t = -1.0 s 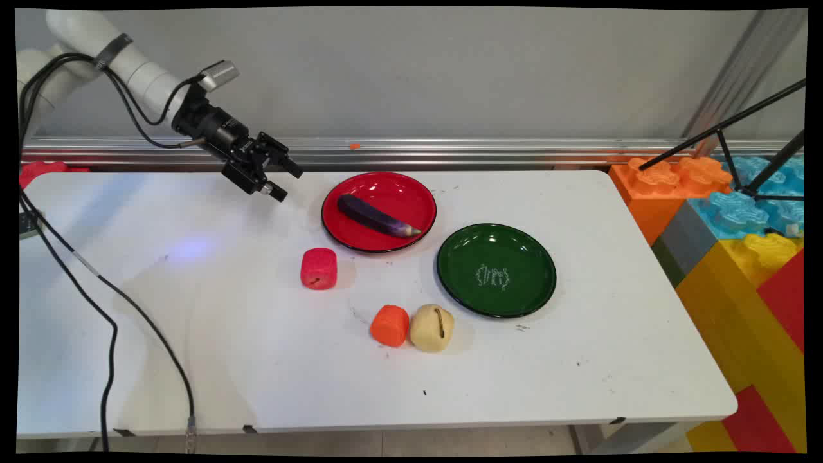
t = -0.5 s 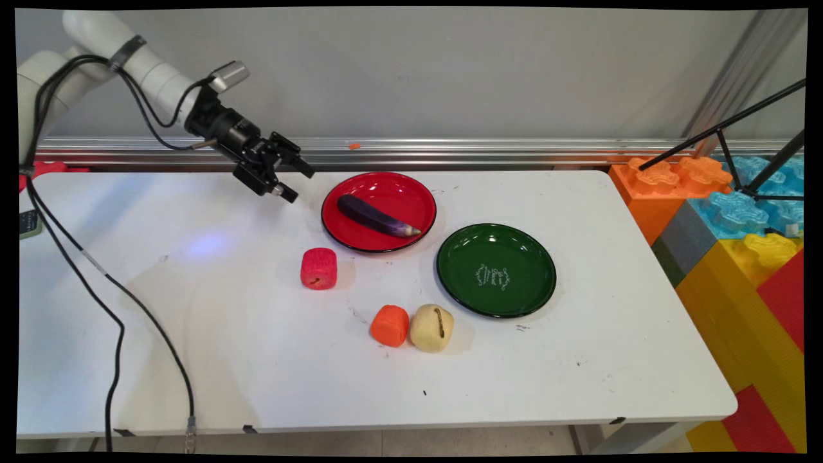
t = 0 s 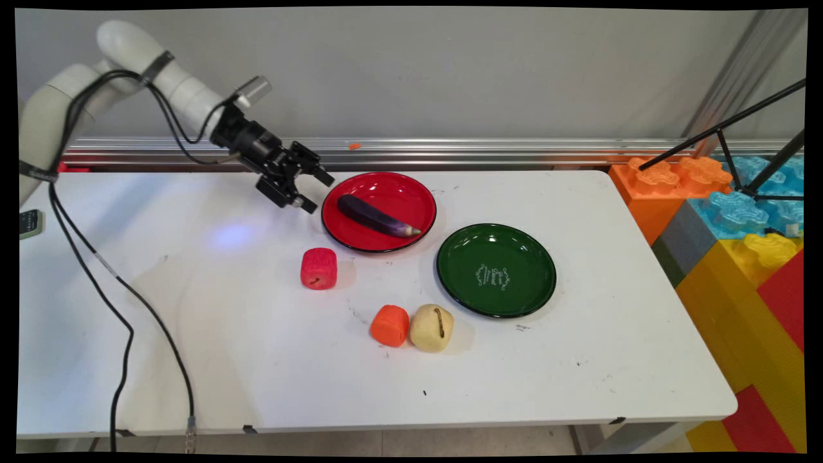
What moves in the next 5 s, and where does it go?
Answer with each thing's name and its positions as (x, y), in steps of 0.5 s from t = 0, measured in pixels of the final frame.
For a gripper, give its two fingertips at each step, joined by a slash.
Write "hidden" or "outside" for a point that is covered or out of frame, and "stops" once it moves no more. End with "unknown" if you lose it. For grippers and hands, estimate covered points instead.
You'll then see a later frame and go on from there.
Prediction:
purple eggplant: (375, 217) (375, 217) (375, 217) (375, 217) (375, 217) (377, 217) (379, 213) (379, 206) (368, 207) (329, 229) (288, 263)
robot gripper: (331, 183)/(314, 210) (353, 189)/(337, 218) (367, 194)/(350, 224) (377, 194)/(360, 224) (380, 195)/(365, 225) (381, 201)/(366, 224) (377, 205)/(366, 220) (375, 198)/(366, 214) (360, 197)/(351, 215) (321, 217)/(309, 236) (282, 250)/(266, 271)

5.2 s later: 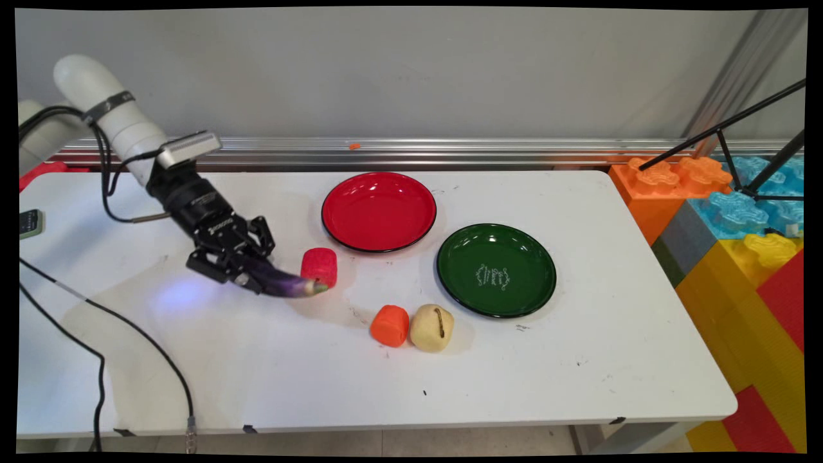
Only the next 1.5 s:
purple eggplant: (274, 278) (277, 306) (287, 317) (301, 320)
robot gripper: (267, 265)/(251, 286) (271, 292)/(254, 312) (282, 303)/(264, 323) (296, 306)/(279, 326)

